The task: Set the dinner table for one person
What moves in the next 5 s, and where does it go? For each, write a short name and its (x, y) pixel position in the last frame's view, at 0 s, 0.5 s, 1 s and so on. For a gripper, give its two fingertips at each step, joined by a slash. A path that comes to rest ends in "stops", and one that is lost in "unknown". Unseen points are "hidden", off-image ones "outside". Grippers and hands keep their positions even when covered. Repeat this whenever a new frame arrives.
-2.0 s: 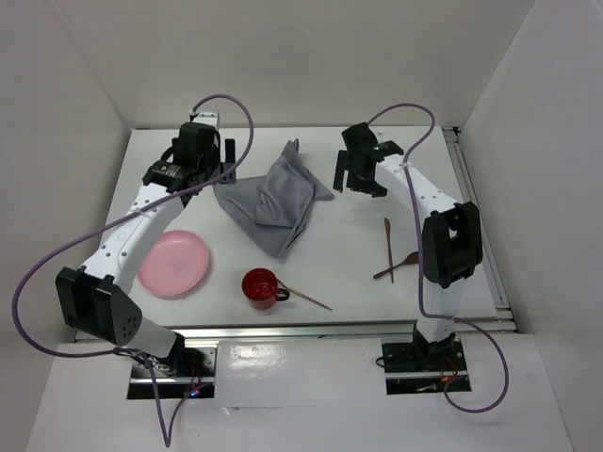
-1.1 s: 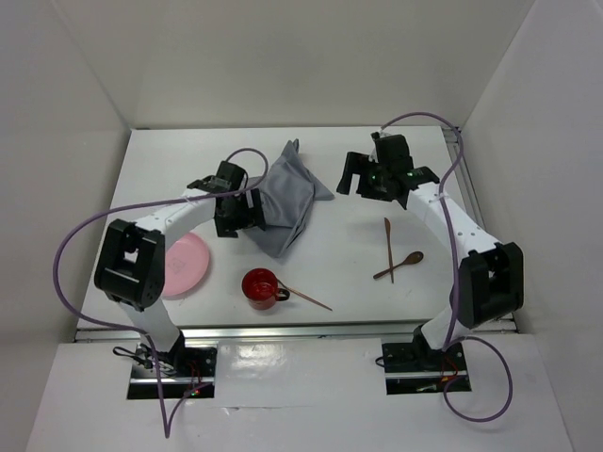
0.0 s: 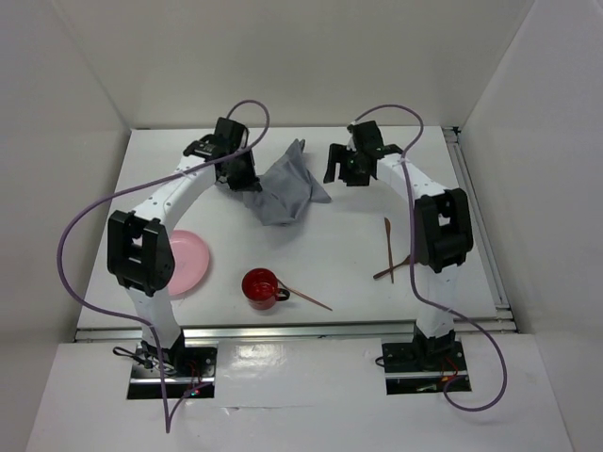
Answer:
grey cloth placemat: (278, 186) (277, 182) (277, 181) (279, 193) (277, 209) (276, 209) (277, 209) (278, 198) (274, 169) (281, 179) (279, 175)
robot's left gripper: (259, 189)/(259, 189) (257, 179)/(257, 179) (253, 166)/(253, 166) (223, 139)/(223, 139) (237, 192)/(258, 178) (203, 207)/(219, 196) (213, 219)/(223, 212) (223, 198)/(223, 198) (190, 118)/(190, 118) (181, 118)/(181, 118) (195, 106)/(195, 106)
robot's right gripper: (325, 181)/(347, 184) (317, 198)/(335, 199) (320, 200)/(320, 200) (344, 185)/(344, 185) (340, 220)/(340, 220) (336, 220)/(336, 220) (335, 215)/(335, 215) (336, 215)/(336, 215) (344, 132)/(344, 132) (374, 142)/(374, 142) (369, 124)/(369, 124)

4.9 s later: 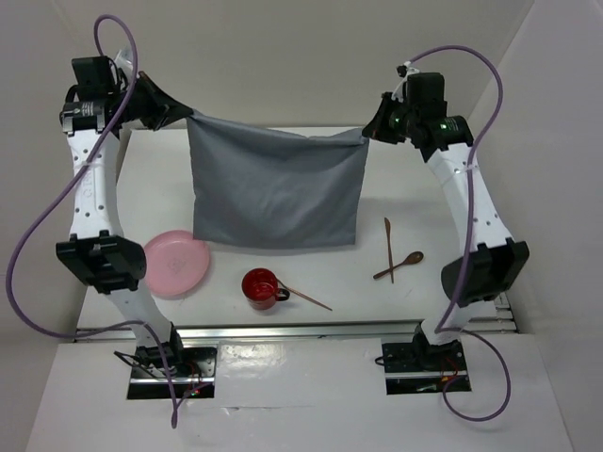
grey cloth placemat: (276, 186) (290, 129) (291, 176) (292, 219) (292, 222) (293, 227) stops
red mug: (262, 288) (262, 288) (262, 288) (262, 288) (262, 288) (262, 288) (262, 288) (262, 288) (262, 288) (264, 285) (287, 209)
robot's left gripper: (191, 110)/(191, 110) (202, 105)/(202, 105) (199, 222)/(218, 204) (234, 213)/(234, 213) (239, 224)/(239, 224) (235, 237)/(235, 237) (205, 189)/(212, 186) (173, 208)/(191, 199) (170, 213)/(188, 203) stops
robot's right gripper: (366, 131)/(366, 131) (374, 120)/(374, 120) (362, 215)/(386, 224) (356, 210)/(356, 210) (344, 230)/(344, 230) (349, 239)/(349, 239) (342, 193)/(342, 193) (260, 252)/(278, 240) (263, 276)/(272, 267) (269, 273)/(269, 273) (297, 198)/(298, 198)

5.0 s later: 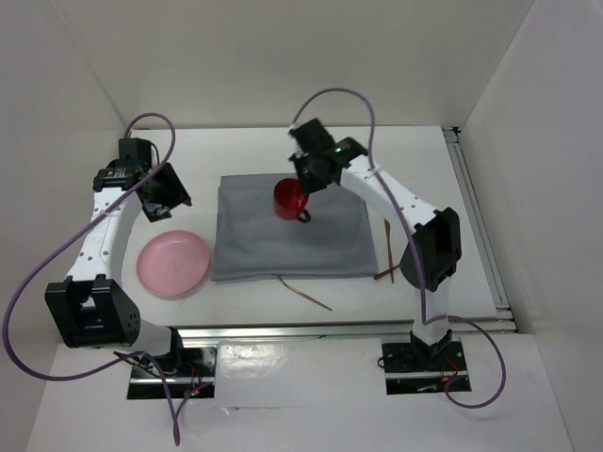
red mug: (290, 200) (325, 187) (342, 182) stops
pink plate: (173, 263) (173, 263) (173, 263) (173, 263) (176, 260) (198, 234) (246, 196) (295, 212) (298, 216) stops
robot's left gripper: (170, 215)/(189, 203) (172, 232)/(191, 221) (167, 276)/(189, 255) (173, 297)/(190, 274) (177, 305)/(190, 282) (174, 262)/(174, 262) (204, 215)/(204, 215) (267, 221)/(267, 221) (258, 228)/(281, 221) (200, 201)/(215, 192) (174, 218)/(189, 206)
robot's right gripper: (304, 192)/(305, 192) (355, 175)/(356, 175) (355, 178)/(357, 178) (339, 174)/(365, 176) (344, 169)/(373, 171) (349, 183)/(378, 185) (358, 200)/(387, 204) (396, 218)/(416, 229) (340, 245)/(359, 244) (294, 293)/(311, 278) (297, 295)/(297, 294)

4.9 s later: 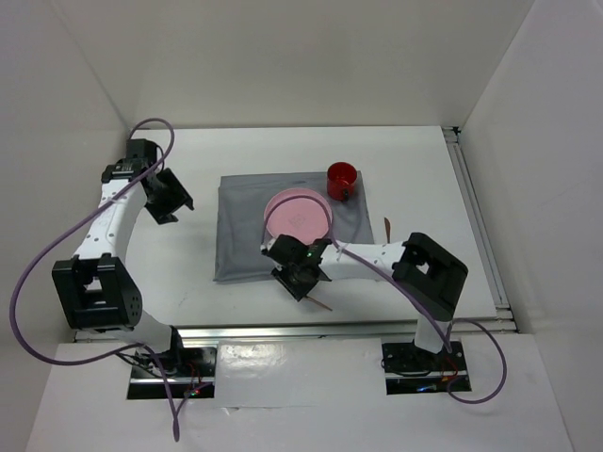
wooden fork: (303, 294) (284, 294) (262, 234) (252, 216) (252, 226) stops
robot's left gripper: (176, 219)/(191, 207) (168, 213)/(183, 200) (161, 205)/(176, 191) (164, 210)/(180, 196) (168, 213)/(183, 200) (182, 209)/(197, 197) (196, 211)/(212, 201) stops
robot's right gripper: (295, 296)/(300, 292) (278, 292)/(278, 292) (246, 209)/(246, 209) (252, 219)/(252, 219) (246, 228)/(257, 229) (293, 192)/(309, 195) (389, 253)/(401, 263) (383, 260)/(393, 269) (387, 263)/(391, 267) (388, 264)/(391, 267) (394, 251)/(394, 251)

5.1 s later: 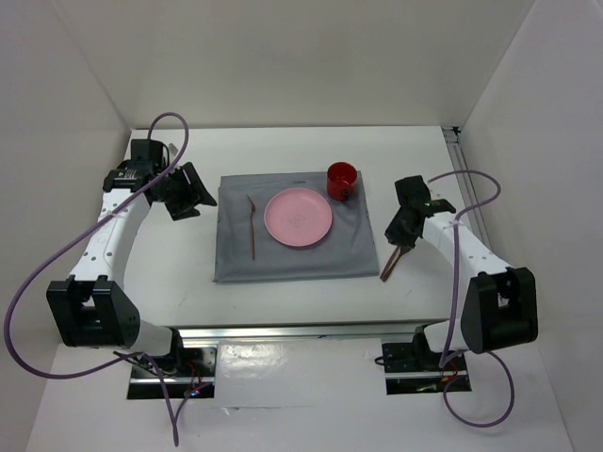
dark wooden spoon: (395, 254) (395, 254) (394, 253) (369, 236) (349, 227) (341, 235) stops
wooden knife: (399, 252) (400, 253) (400, 254) (398, 252) (395, 250) (395, 250) (395, 250) (395, 250) (389, 248) (374, 245) (359, 241)
robot's right gripper: (392, 242)/(392, 242) (395, 258)/(402, 263) (392, 265)/(399, 269) (401, 249)/(401, 249) (345, 243)/(345, 243) (340, 238)/(352, 239) (394, 243)/(406, 248) (393, 258)/(398, 260) (385, 238)/(385, 238) (352, 241)/(352, 241) (348, 234)/(373, 237)

